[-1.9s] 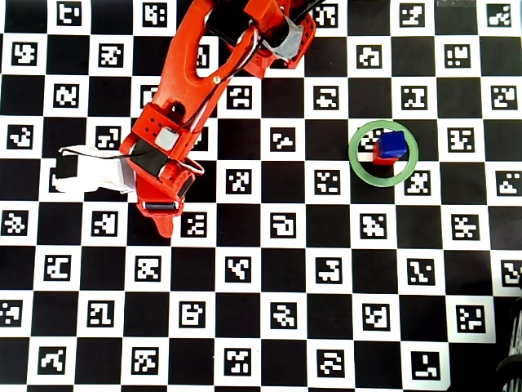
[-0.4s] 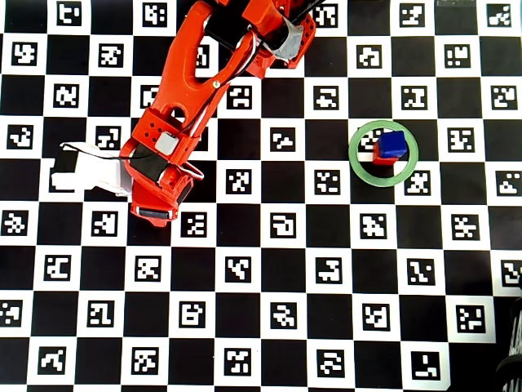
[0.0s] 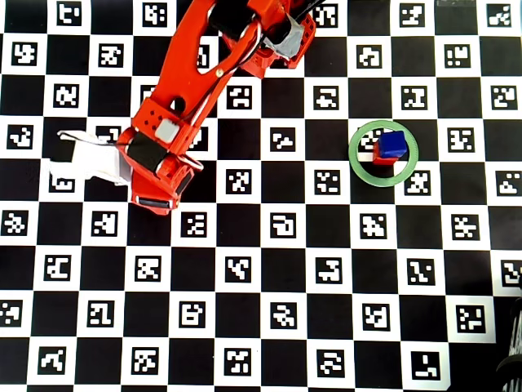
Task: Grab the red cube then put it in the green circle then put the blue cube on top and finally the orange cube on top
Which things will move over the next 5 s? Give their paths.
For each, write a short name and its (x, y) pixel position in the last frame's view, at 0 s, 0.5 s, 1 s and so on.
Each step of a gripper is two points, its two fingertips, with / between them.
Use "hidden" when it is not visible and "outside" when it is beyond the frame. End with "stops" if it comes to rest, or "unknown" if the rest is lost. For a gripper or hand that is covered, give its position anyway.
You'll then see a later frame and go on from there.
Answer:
red robot gripper: (162, 214)/(166, 194) (185, 209)/(189, 187) (315, 208)/(314, 186) (344, 192)/(343, 170) (373, 176)/(373, 154) (402, 160)/(402, 137) (396, 162)/(396, 139) stops

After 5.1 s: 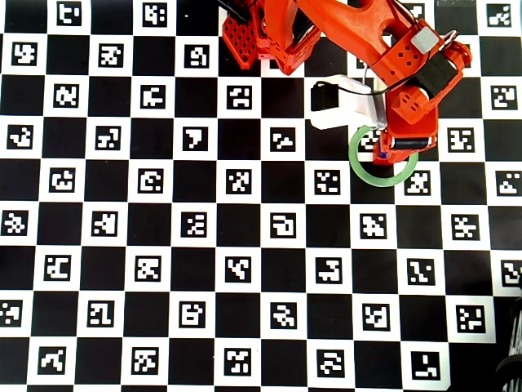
red robot gripper: (394, 162)/(394, 138) (396, 161)/(395, 137) (399, 159)/(397, 136) (398, 159)/(396, 136) (394, 169)/(396, 135) (399, 176)/(401, 132) (381, 190)/(382, 143) (343, 212)/(342, 163) (287, 195)/(282, 180) (279, 183)/(271, 180) (282, 164)/(273, 164)

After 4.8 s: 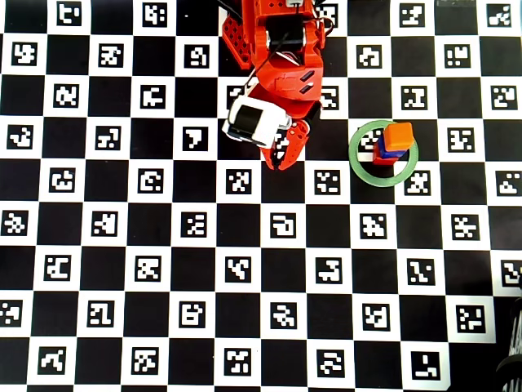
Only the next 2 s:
red robot gripper: (281, 169)/(272, 168) (282, 156)/(274, 158) (279, 152)/(271, 154) (277, 149)/(269, 149) (274, 145)/(266, 145)

